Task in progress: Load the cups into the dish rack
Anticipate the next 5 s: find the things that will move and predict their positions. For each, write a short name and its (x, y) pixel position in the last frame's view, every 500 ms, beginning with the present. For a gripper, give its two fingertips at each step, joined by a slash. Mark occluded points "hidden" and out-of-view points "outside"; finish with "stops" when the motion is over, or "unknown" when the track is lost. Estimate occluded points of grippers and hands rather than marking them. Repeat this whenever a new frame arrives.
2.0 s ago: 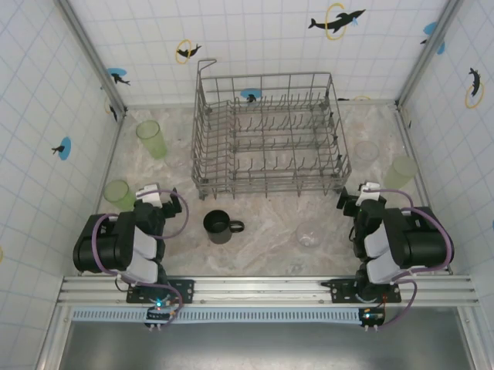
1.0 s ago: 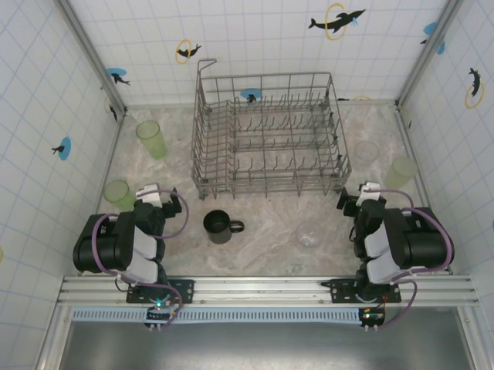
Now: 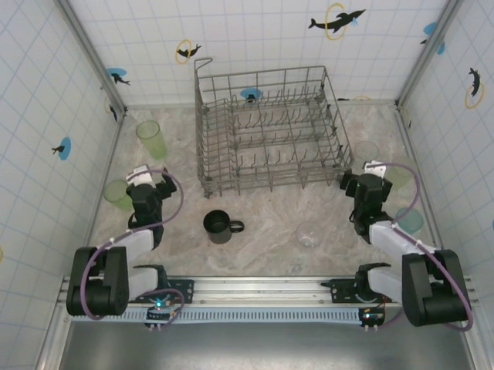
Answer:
pale green frosted cup: (400, 173) hidden hidden (400, 173) (400, 173) (400, 173) (401, 159) (397, 134) hidden hidden (318, 119)
robot's left gripper: (139, 179)/(165, 170) (151, 164)/(175, 154) (155, 167)/(179, 157) (158, 167)/(182, 157) (159, 163)/(182, 153) (158, 164)/(182, 154) (157, 166)/(181, 156) (153, 155)/(177, 144) (153, 137)/(176, 124) (170, 129)/(190, 115) (191, 114)/(208, 99)
robot's right gripper: (350, 170)/(379, 177) (355, 166)/(383, 176) (378, 147)/(407, 162) (393, 147)/(420, 161) (390, 155)/(408, 164) (390, 160)/(399, 164) (393, 162)/(394, 163) (392, 137)/(393, 137) (364, 94)/(365, 94) (327, 104)/(328, 104) (303, 119)/(304, 119)

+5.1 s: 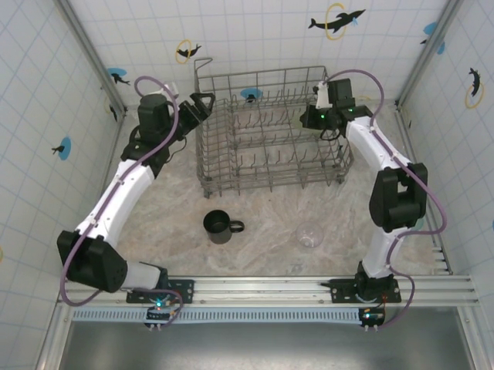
pale green frosted cup: (318, 119) (289, 112) (283, 104) (272, 107) (266, 107) (263, 107) (262, 105) (260, 97) (260, 96) (259, 104) (258, 109)
robot's left gripper: (196, 112)/(213, 97) (219, 105)/(234, 87) (233, 109)/(243, 89) (246, 105)/(251, 84) (248, 107)/(253, 87) (253, 106)/(256, 91) (253, 108)/(257, 95) (243, 95)/(252, 84) (244, 85)/(259, 78) (244, 86)/(261, 83) (246, 92)/(263, 91)
robot's right gripper: (301, 119)/(302, 119) (291, 109)/(291, 109) (287, 100)/(287, 101) (278, 104)/(278, 104) (272, 104)/(272, 105) (268, 102)/(268, 102) (269, 103)/(269, 107) (283, 104)/(289, 112) (312, 115)/(325, 125) (321, 138)/(340, 146) (326, 138)/(347, 146)

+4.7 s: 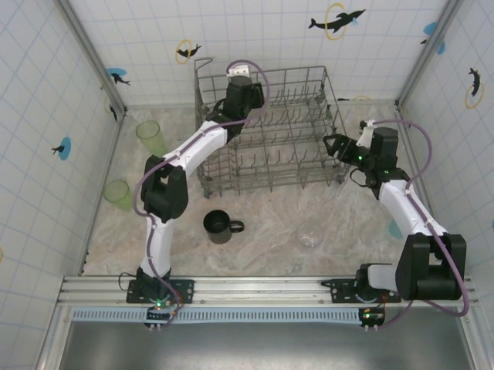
pale green frosted cup: (257, 106) (258, 110) (259, 113) (258, 115) hidden hidden hidden hidden (257, 117) stops
robot's left gripper: (243, 87)/(260, 85) (245, 93)/(262, 92) (248, 100)/(265, 100) (248, 101)/(264, 101) (248, 105)/(265, 105) (249, 103)/(267, 104) (243, 109)/(268, 111) (236, 111)/(262, 105) (236, 116)/(261, 112) (229, 126)/(254, 123) (233, 135)/(256, 132)
robot's right gripper: (325, 138)/(345, 146) (326, 137)/(347, 146) (327, 137)/(348, 146) (328, 137)/(349, 146) (329, 136)/(350, 145) (329, 136)/(349, 145) (328, 136)/(349, 145) (325, 136)/(347, 144) (336, 130)/(363, 138) (369, 141)/(396, 159) (396, 167)/(418, 191)

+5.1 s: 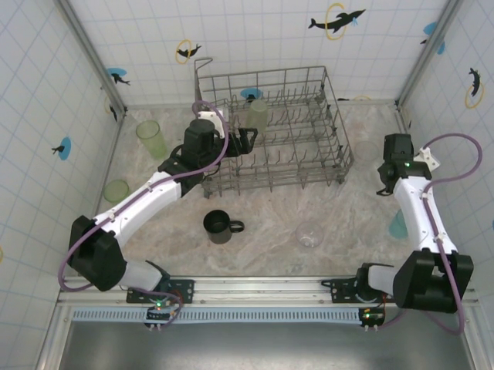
teal cup: (406, 223) (406, 223) (406, 223) (406, 219) (404, 212) (399, 200) hidden (376, 151) (338, 133) (311, 133) (291, 132)
robot's left gripper: (233, 135)/(256, 132) (236, 137)/(258, 133) (235, 142)/(257, 138) (234, 143)/(256, 139) (234, 143)/(256, 138) (233, 143)/(256, 138) (233, 143)/(256, 138) (234, 143)/(256, 137) (242, 145)/(262, 136) (253, 143)/(269, 131) (261, 135)/(270, 119)
robot's right gripper: (397, 171)/(419, 194) (397, 188)/(416, 212) (393, 193)/(409, 217) (397, 206)/(401, 211) (398, 206)/(398, 207) (389, 189)/(390, 190) (382, 167)/(382, 168) (377, 140)/(377, 141) (331, 126)/(332, 127) (304, 126)/(304, 126) (290, 130)/(290, 130)

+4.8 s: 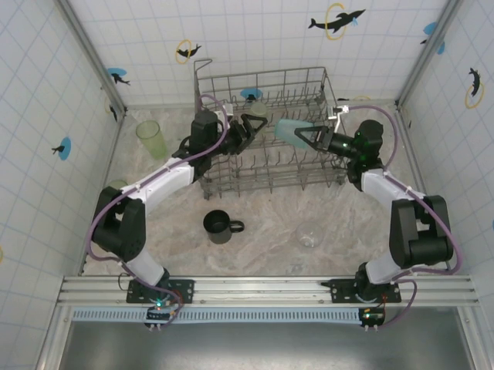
teal cup: (294, 133) (285, 131) (276, 128) (276, 126) (276, 123) (280, 111) (283, 99) (286, 103) (287, 109) (286, 116) (286, 119)
robot's left gripper: (255, 136)/(267, 122) (264, 134)/(271, 117) (267, 129)/(271, 116) (268, 127)/(270, 116) (265, 122)/(270, 112) (257, 100)/(268, 93) (268, 90)/(282, 87) (269, 96)/(284, 96) (283, 99)/(299, 103) (277, 99)/(292, 104) (278, 102)/(293, 107)
robot's right gripper: (296, 130)/(296, 130) (286, 126)/(286, 127) (280, 125)/(280, 125) (279, 124)/(279, 125) (289, 121)/(290, 124) (313, 122)/(327, 129) (334, 133)/(357, 140) (340, 149)/(364, 157) stops

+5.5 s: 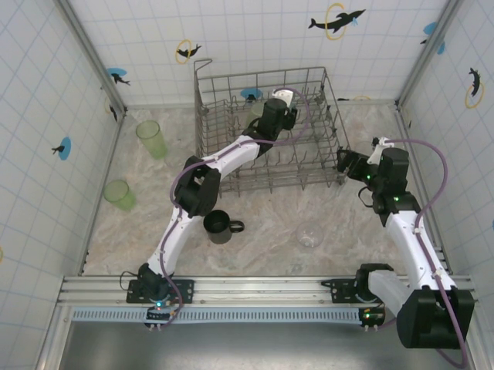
robot's left gripper: (277, 103)/(294, 108) (272, 102)/(297, 109) (271, 81)/(299, 87) (230, 108)/(260, 108) (202, 132)/(232, 130) (203, 175)/(232, 176) (197, 206)/(226, 206) (188, 228)/(214, 229) (204, 227)/(207, 227) (205, 227)/(207, 227) (217, 217)/(219, 217)
robot's right gripper: (339, 151)/(363, 159) (337, 152)/(361, 160) (335, 152)/(358, 161) (329, 153)/(351, 161) (321, 140)/(344, 147) (319, 136)/(344, 141) (308, 139)/(333, 144) (299, 142)/(325, 147) (290, 131)/(317, 134) (290, 135)/(317, 138) (292, 143)/(317, 145)

